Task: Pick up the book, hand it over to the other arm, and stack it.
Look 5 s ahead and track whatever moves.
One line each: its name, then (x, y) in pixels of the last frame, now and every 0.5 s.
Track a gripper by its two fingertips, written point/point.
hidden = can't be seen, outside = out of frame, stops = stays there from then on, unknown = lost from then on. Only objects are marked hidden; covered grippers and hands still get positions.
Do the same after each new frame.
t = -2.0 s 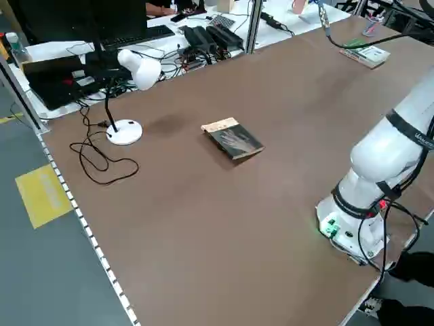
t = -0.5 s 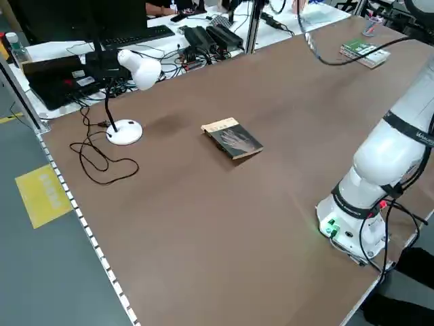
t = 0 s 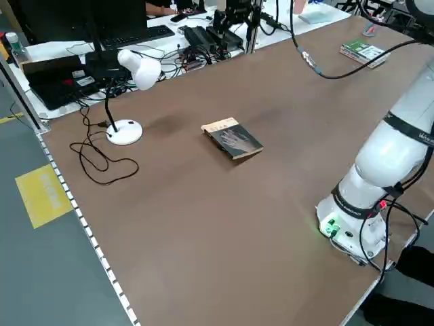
black two-finger gripper: (222, 43)/(249, 39) (217, 60)/(244, 56) (212, 77)/(239, 72) (208, 92)/(235, 86) (205, 104)/(231, 97) (202, 117)/(227, 109) (202, 126)/(226, 117) (203, 134)/(227, 124) (204, 141)/(227, 130) (204, 144)/(225, 132) (203, 147)/(223, 134)

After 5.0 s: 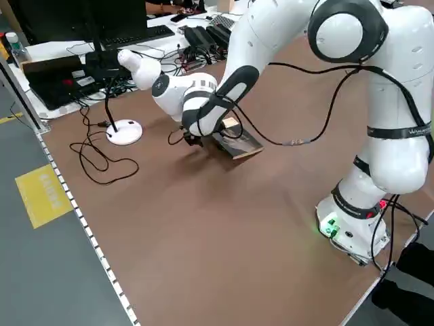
black two-finger gripper: (203, 147)/(223, 134) (204, 145)/(223, 132) (205, 142)/(223, 129) (205, 139)/(222, 127) (206, 138)/(222, 125) (207, 139)/(222, 127) (209, 139)/(222, 127) (210, 139)/(223, 127) stops

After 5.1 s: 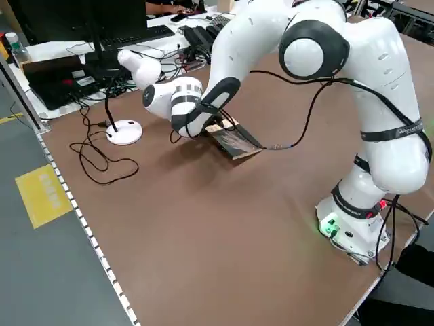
dark paperback book: (233, 138) (233, 139) (236, 139) (238, 139) (239, 140) (239, 140) (241, 135) (243, 129) (250, 109) (258, 88) (272, 68)
black two-finger gripper: (212, 138)/(224, 127) (215, 136)/(222, 128) (216, 134)/(221, 129) (218, 132)/(220, 129) (218, 131)/(221, 128) (218, 130)/(221, 127) (220, 124)/(223, 120) (222, 116)/(225, 113) (230, 96)/(233, 92) (237, 75)/(240, 72) (252, 55)/(255, 52)

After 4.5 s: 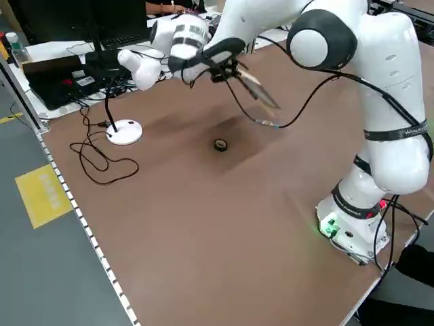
dark paperback book: (258, 88) (272, 68) (286, 50) (299, 41) (311, 32) (321, 24) hidden hidden hidden hidden hidden
black two-finger gripper: (237, 75)/(240, 72) (252, 55)/(255, 52) (266, 37)/(269, 33) (280, 28)/(283, 24) (293, 18)/(296, 15) (308, 11)/(311, 8) (329, 13)/(331, 9) (343, 19)/(346, 16) (353, 29)/(355, 25) (355, 32)/(358, 29) (358, 36)/(361, 33)

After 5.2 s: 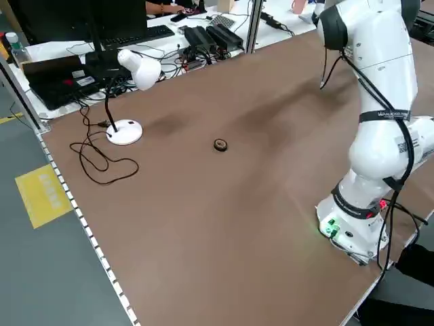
black two-finger gripper: (359, 38)/(362, 35) (360, 41)/(363, 37) (360, 41)/(363, 38) (360, 42)/(363, 38) (360, 42)/(363, 38) (358, 44)/(364, 36) (355, 45)/(366, 34) (355, 46)/(367, 34) (354, 45)/(367, 34) (351, 44)/(363, 33) (343, 42)/(356, 31)

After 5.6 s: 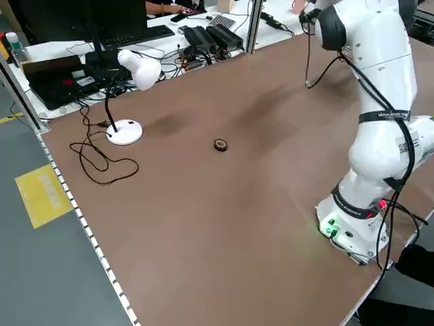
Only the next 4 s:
black two-finger gripper: (334, 40)/(347, 29) (313, 26)/(331, 18) (298, 21)/(320, 16) (287, 23)/(312, 19) (277, 25)/(304, 22) (267, 28)/(294, 26) (254, 34)/(278, 33) (245, 40)/(268, 38) (241, 43)/(264, 41)

